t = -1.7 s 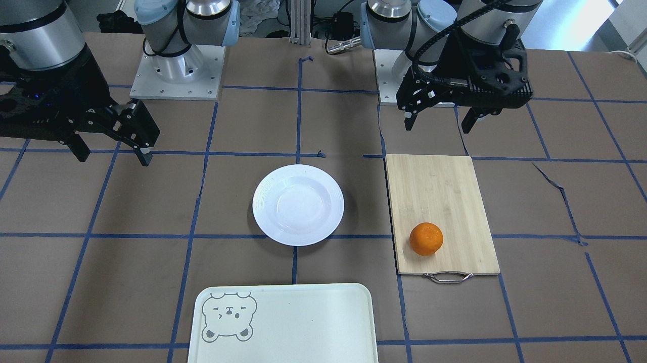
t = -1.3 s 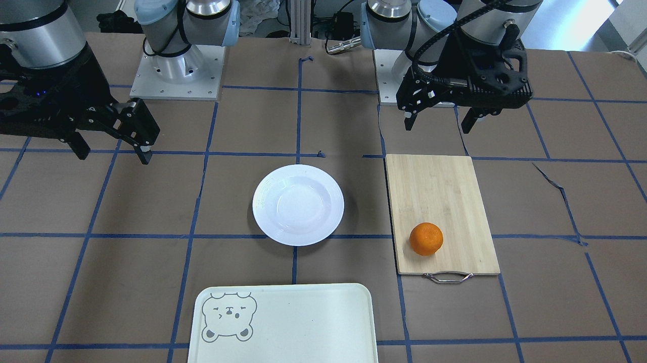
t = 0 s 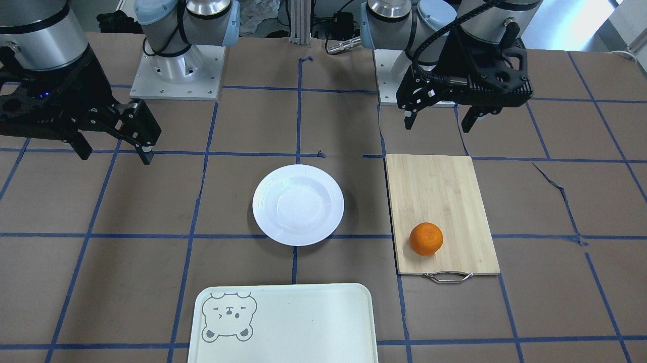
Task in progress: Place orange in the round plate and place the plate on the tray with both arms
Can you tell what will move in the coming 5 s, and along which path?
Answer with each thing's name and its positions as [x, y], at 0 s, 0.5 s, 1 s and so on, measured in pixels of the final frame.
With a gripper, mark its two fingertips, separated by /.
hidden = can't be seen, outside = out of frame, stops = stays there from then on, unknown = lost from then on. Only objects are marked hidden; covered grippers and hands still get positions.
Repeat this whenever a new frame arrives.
orange: [426, 239] [426, 239] [426, 239] [426, 239] [426, 239] [426, 239] [426, 239] [424, 239] [422, 240] [391, 229] [342, 211]
robot's left gripper: [462, 127]/[410, 125] [462, 127]/[410, 125] [462, 127]/[410, 125] [463, 133]/[411, 131] [461, 188]/[415, 189] [461, 235]/[422, 237] [453, 240]/[416, 242] [440, 240]/[406, 241] [436, 238]/[404, 240] [427, 233]/[399, 234] [362, 207]/[333, 208]

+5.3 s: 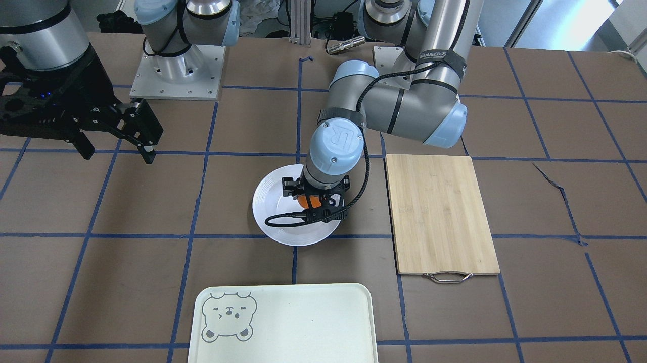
orange: [309, 199] [299, 200] [296, 194] [293, 188] [292, 187] [292, 187] [294, 187] [296, 187] [300, 192] [311, 218] [313, 253]
round white plate: [298, 205] [298, 205] [298, 205] [298, 205] [298, 205] [298, 205] [299, 205] [299, 205] [299, 209] [299, 225] [296, 254]
robot's left gripper: [325, 193]/[297, 194] [314, 193]/[287, 195] [324, 195]/[286, 198] [353, 170]/[309, 175] [380, 137]/[329, 138] [408, 125]/[359, 127] [440, 125]/[392, 129] [449, 121]/[399, 120] stops
robot's right gripper: [149, 160]/[92, 155] [148, 160]/[91, 154] [145, 159]/[87, 154] [166, 187]/[113, 184] [245, 206]/[205, 209] [267, 215]/[234, 220] [272, 214]/[243, 219] [276, 208]/[257, 212] [273, 209]/[268, 209] [273, 215]/[271, 215] [261, 258]/[258, 258]

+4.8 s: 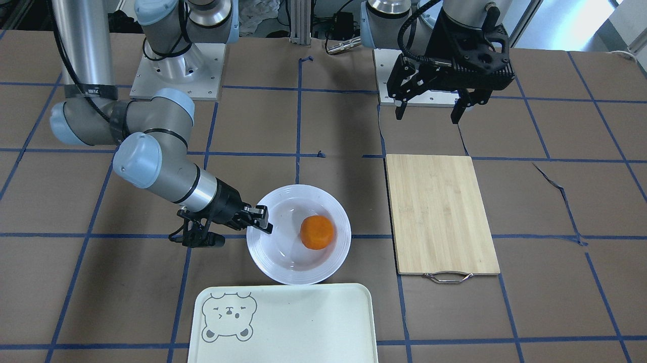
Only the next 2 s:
orange: [316, 232] [310, 277] [303, 323] [296, 350] [289, 352]
round white plate: [299, 234] [292, 276] [284, 318] [280, 343] [279, 343]
robot's right gripper: [268, 231]/[266, 231] [247, 298]/[245, 298] [236, 342]/[234, 341] [233, 353]/[211, 346] [189, 348]/[146, 344]

